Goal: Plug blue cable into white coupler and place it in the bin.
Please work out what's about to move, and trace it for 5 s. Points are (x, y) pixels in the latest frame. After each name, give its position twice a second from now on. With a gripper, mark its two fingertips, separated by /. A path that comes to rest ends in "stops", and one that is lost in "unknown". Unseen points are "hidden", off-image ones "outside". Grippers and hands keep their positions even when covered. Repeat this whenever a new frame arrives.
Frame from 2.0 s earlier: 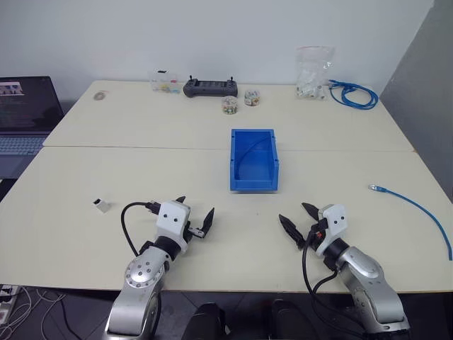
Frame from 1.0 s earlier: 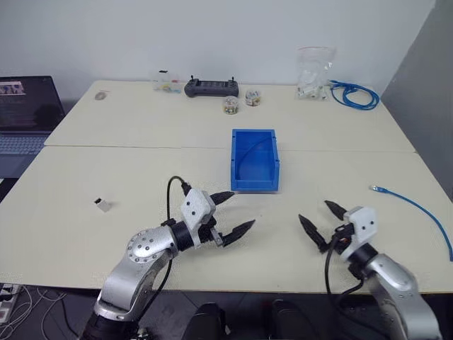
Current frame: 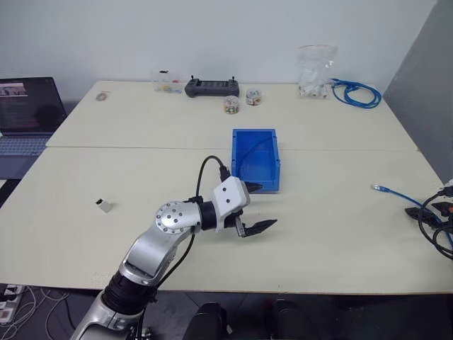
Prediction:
short blue ethernet cable: (425, 212) (415, 213) (402, 215) (384, 211) (285, 222) (272, 217) (272, 217) (272, 217) (275, 218) (306, 192) (331, 186)
left gripper: (263, 186)/(277, 220) (267, 186)/(281, 220) (269, 188)/(282, 222) (231, 206)/(244, 238) (185, 216)/(198, 246) (190, 212)/(202, 243) (206, 208)/(216, 235) (218, 217)/(220, 225) (220, 219)/(222, 225) (245, 210)/(246, 214) (250, 215)/(251, 220)
right gripper: (404, 209)/(431, 204) (407, 215)/(422, 211) (407, 221)/(409, 218) (383, 210)/(384, 206) (285, 220)/(285, 217) (267, 217)/(269, 208) (273, 239)/(275, 216) (270, 241)/(273, 218) (264, 233)/(268, 210) (263, 238)/(267, 217) (257, 218)/(262, 204)

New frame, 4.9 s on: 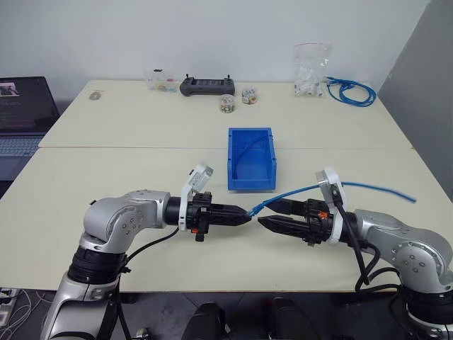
short blue ethernet cable: (331, 186) (332, 184) (330, 184) (325, 187) (331, 188) (325, 185) (321, 182) (321, 181) (321, 181) (324, 182) (332, 188)
small white coupler: (98, 207) hidden hidden (98, 207) (99, 206) (105, 201) hidden hidden hidden hidden (198, 203)
left gripper: (251, 215)/(251, 219) (250, 219)/(251, 223) (249, 221)/(250, 228) (243, 223)/(247, 240) (204, 209)/(224, 223) (117, 209)/(145, 206) (95, 206)/(121, 199) (97, 206)/(115, 200) (100, 204)/(111, 200) (118, 203)/(128, 201) (194, 203)/(200, 210)
right gripper: (258, 219)/(263, 203) (254, 216)/(257, 207) (250, 218)/(251, 213) (248, 224)/(248, 219) (256, 221)/(257, 216) (254, 220)/(255, 215) (250, 217)/(251, 212) (249, 213)/(251, 208) (250, 212)/(251, 208) (252, 213)/(253, 209) (257, 216)/(259, 211)

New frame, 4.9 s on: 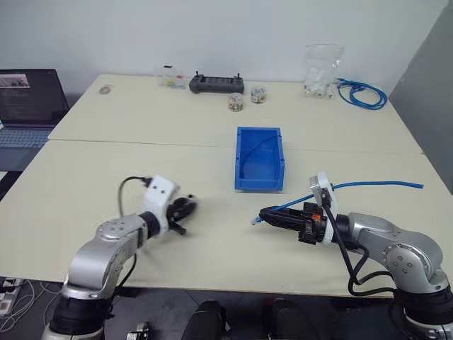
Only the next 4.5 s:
short blue ethernet cable: (335, 188) (320, 189) (304, 190) (296, 195) (292, 193) (283, 190) (278, 191) (290, 181) (281, 153) (252, 119)
small white coupler: (193, 200) (216, 217) (239, 234) (239, 236) (239, 236) (239, 237) (238, 239) (240, 228) (242, 202) (244, 174)
left gripper: (190, 200)/(196, 206) (213, 214)/(217, 224) (236, 229)/(238, 242) (236, 229)/(238, 242) (237, 229)/(239, 242) (236, 230)/(238, 243) (236, 231)/(238, 245) (226, 225)/(231, 245) (218, 209)/(226, 235) (215, 191)/(226, 218)
right gripper: (259, 215)/(260, 210) (251, 220)/(252, 215) (242, 225)/(243, 219) (240, 230)/(242, 224) (240, 231)/(241, 224) (237, 231)/(238, 225) (235, 233)/(236, 227) (239, 220)/(240, 214) (241, 191)/(243, 184) (238, 159)/(243, 151)

